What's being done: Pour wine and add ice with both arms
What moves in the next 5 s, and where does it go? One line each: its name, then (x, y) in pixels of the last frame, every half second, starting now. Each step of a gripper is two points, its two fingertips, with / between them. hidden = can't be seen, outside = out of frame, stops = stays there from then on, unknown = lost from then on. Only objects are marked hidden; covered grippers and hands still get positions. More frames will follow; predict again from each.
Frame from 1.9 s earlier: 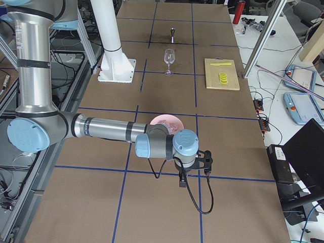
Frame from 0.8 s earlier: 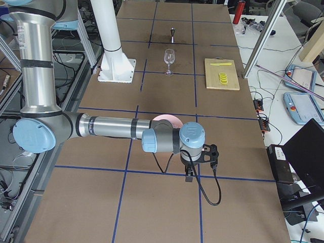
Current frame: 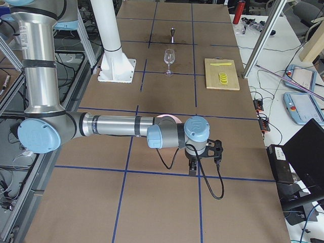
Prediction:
robot's left gripper: outside (175, 3)/(174, 6) (170, 10)/(170, 14) (166, 22)/(166, 27) (167, 27)/(168, 31) (170, 31)/(170, 36) (172, 33)/(172, 38) (173, 34)/(173, 39) (174, 35)/(174, 39) (175, 36)/(175, 38) (175, 34)/(175, 36)
robot's right gripper: (193, 153)/(192, 172) (194, 152)/(192, 171) (194, 150)/(192, 168) (196, 143)/(194, 161) (197, 123)/(194, 140) (194, 108)/(190, 123) (192, 102)/(187, 116) (190, 101)/(185, 115) (189, 101)/(184, 114) (189, 100)/(183, 113) (186, 99)/(181, 111)

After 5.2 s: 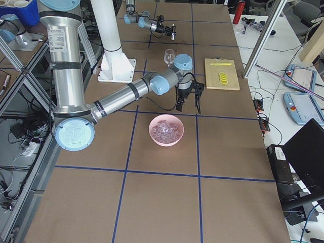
steel jigger: (173, 32) (175, 29) (178, 25) (180, 26) (181, 27) (179, 29) (177, 34) (173, 38) stops
robot's left gripper: (176, 33)/(176, 35) (178, 30)/(178, 31) (181, 26)/(181, 27) (184, 26)/(184, 28) (184, 29)/(184, 31) (184, 31)/(183, 33) (179, 37)/(178, 39) (177, 41)/(175, 43) (177, 41)/(176, 43) stops
robot's right gripper: (185, 99)/(180, 111) (182, 105)/(177, 117) (174, 114)/(170, 126) (169, 117)/(165, 129) (166, 117)/(162, 129) stops

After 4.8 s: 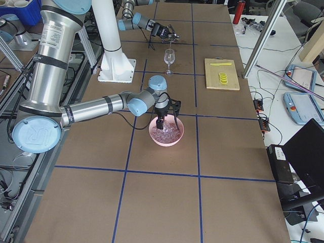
steel jigger: (174, 37) (174, 37) (174, 37) (174, 36) (174, 37) (173, 37) (173, 36) (172, 34) (172, 31) (172, 29) (172, 27)
robot's left gripper: (178, 39)/(177, 41) (179, 39)/(177, 41) (179, 37)/(178, 40) (179, 37)/(178, 39) (179, 37)/(178, 39) (178, 37)/(177, 40) (176, 37)/(175, 40) (176, 35)/(175, 37) (177, 28)/(176, 31) stops

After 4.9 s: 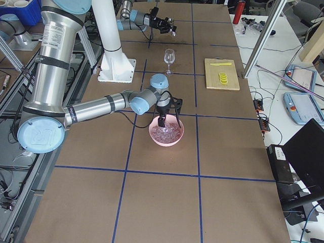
clear ice cube: (165, 132) (165, 132) (165, 132) (165, 132) (165, 132) (165, 132) (165, 132) (165, 132) (166, 131) (167, 128) (169, 125)
robot's right gripper: (167, 114)/(163, 127) (166, 115)/(163, 127) (167, 122)/(164, 133) (167, 125)/(163, 136) (167, 124)/(163, 135) (166, 124)/(163, 134) (166, 126)/(163, 135) (165, 127)/(162, 135) (164, 127)/(161, 134) (163, 129)/(162, 132) (165, 125)/(164, 128)

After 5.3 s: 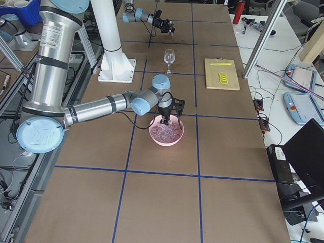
steel jigger: (171, 28) (171, 30) (172, 31) (172, 33) (172, 34) (172, 35) (172, 36) (172, 36) (172, 36) (172, 36) hidden
clear ice cube: (170, 123) (173, 118) (176, 112) (177, 105) (179, 98) (180, 94) (181, 91) (182, 88) (184, 79) (185, 70) (185, 60)
robot's left gripper: (174, 30)/(174, 32) (174, 32)/(173, 34) (174, 34)/(173, 36) (174, 35)/(174, 36) (174, 35)/(174, 37) (174, 36)/(174, 37) (174, 36)/(173, 38) (173, 36)/(172, 40) (170, 34)/(168, 39) (166, 35)/(163, 40) (161, 33)/(158, 38)
robot's right gripper: (168, 122)/(167, 125) (173, 114)/(172, 117) (175, 108)/(174, 112) (175, 103)/(174, 107) (177, 97)/(177, 100) (179, 92)/(179, 96) (180, 91)/(179, 94) (181, 88)/(181, 91) (184, 80)/(183, 84) (184, 69)/(184, 73) (187, 53)/(186, 56)

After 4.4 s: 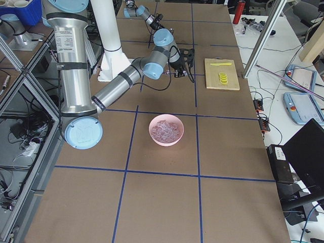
clear ice cube: (185, 73) (185, 63) (185, 53) (184, 46) (178, 47) (172, 48) (170, 49) (170, 50) (170, 52) (170, 54) (170, 56)
robot's left gripper: (167, 34)/(164, 39) (162, 34)/(159, 38) (159, 31)/(156, 36) (159, 27)/(157, 31) (163, 22)/(160, 25) (164, 20)/(161, 24) (165, 19)/(163, 23) (166, 18)/(164, 22) (179, 8)/(177, 14) (192, 1)/(189, 5) outside
robot's right gripper: (184, 72)/(184, 76) (186, 57)/(186, 60) (186, 47)/(185, 50) (180, 45)/(179, 48) (172, 46)/(171, 49) (168, 47)/(168, 50) (168, 47)/(167, 50) (169, 43)/(166, 53) (173, 43)/(170, 54) (185, 50)/(183, 61) (198, 72)/(200, 83)

